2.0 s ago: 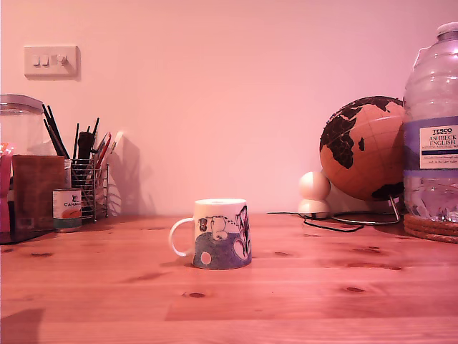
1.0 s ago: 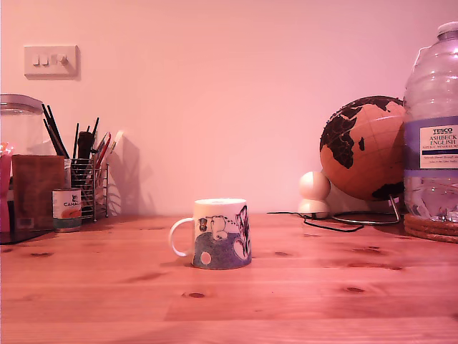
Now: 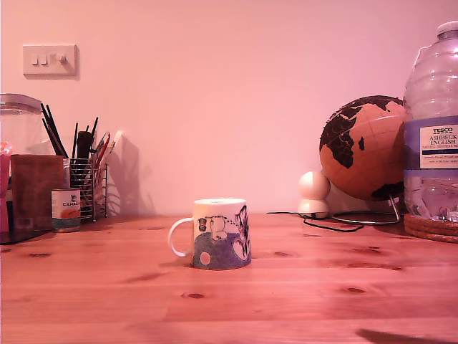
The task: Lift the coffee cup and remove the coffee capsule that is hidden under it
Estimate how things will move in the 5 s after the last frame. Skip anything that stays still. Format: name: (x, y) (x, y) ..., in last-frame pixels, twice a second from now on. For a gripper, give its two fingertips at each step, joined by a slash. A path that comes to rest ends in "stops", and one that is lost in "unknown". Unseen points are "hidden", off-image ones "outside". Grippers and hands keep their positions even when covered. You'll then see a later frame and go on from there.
white and blue cartoon mug: (217, 234) (217, 234) (217, 234) (217, 234) (217, 234) (218, 233) (223, 229) (222, 231) (233, 226) (237, 217) (238, 186)
robot's left gripper: outside (110, 49)/(112, 46) (156, 139)/(170, 138) (176, 192)/(189, 194) (180, 226)/(192, 231) (184, 245)/(195, 252) (195, 235)/(197, 237) (195, 237)/(197, 238) (208, 228)/(209, 229) (212, 224)/(214, 224) (216, 189)/(218, 189)
robot's right gripper: outside (408, 10)/(409, 11) (372, 78)/(373, 78) (363, 94)/(364, 94) (366, 98)/(367, 99) (367, 100)/(368, 100) (366, 111)/(366, 112) (366, 115)/(367, 115) (353, 154)/(353, 155) (350, 176)/(351, 177) (346, 173)/(347, 173)

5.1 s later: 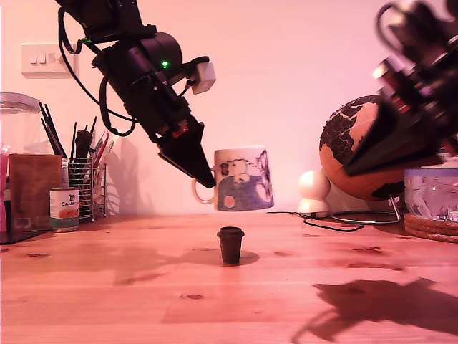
white and blue cartoon mug: (238, 179) (214, 172) (196, 166) (197, 164) stops
black coffee capsule: (230, 244) (230, 244) (230, 244) (230, 244) (230, 244) (230, 244) (230, 244) (230, 244) (231, 242) (254, 236) (300, 233)
robot's left gripper: (213, 187)/(214, 187) (182, 182)/(184, 182) (173, 174)/(175, 174) (176, 172)/(177, 172) stops
robot's right gripper: (339, 175)/(340, 176) (270, 187)/(287, 192) (220, 210)/(242, 214) (207, 225)/(229, 228) (205, 218)/(229, 221) (209, 222)/(233, 223) (212, 227)/(237, 228) (217, 252)/(240, 251) (219, 251)/(232, 251) (244, 240)/(256, 240) (300, 245)/(312, 244)

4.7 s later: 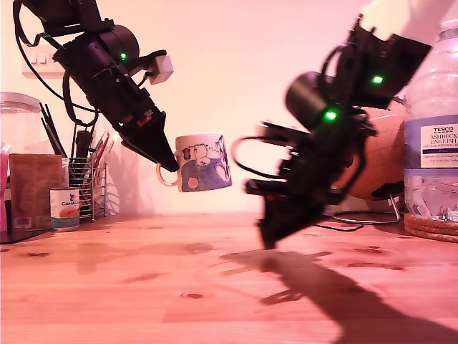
white and blue cartoon mug: (199, 162) (199, 162) (200, 161) (200, 161) (206, 159) (211, 157) (216, 156) (220, 180) (224, 205) (226, 221) (223, 225)
black coffee capsule: (269, 233) (321, 234) (338, 236) (339, 236) stops
robot's left gripper: (177, 171)/(179, 170) (177, 170)/(179, 170) (178, 169)/(180, 169) (178, 169)/(180, 169) (178, 169)/(180, 169) (181, 168)/(183, 167) (193, 165)/(195, 165) (202, 173)/(204, 173) (203, 204)/(205, 204) (201, 228)/(203, 228) (199, 233)/(201, 233)
robot's right gripper: (264, 243)/(276, 243) (319, 244)/(331, 243) (330, 246)/(344, 246) (331, 254)/(350, 254) (326, 186)/(347, 188) (338, 154)/(354, 157) (347, 138)/(348, 138) (346, 137)/(347, 137) (345, 135)/(346, 135) stops

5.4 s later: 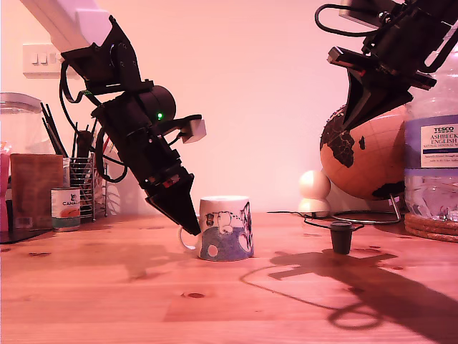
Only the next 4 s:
robot's left gripper: (196, 234)/(200, 236) (187, 242)/(192, 243) (187, 176)/(189, 176) (198, 92)/(198, 91) (201, 59)/(202, 59) outside outside outside unknown
robot's right gripper: (342, 131)/(343, 131) (342, 131)/(343, 131) (340, 131)/(341, 132) (317, 112)/(318, 112) (306, 90)/(306, 90) outside outside outside unknown

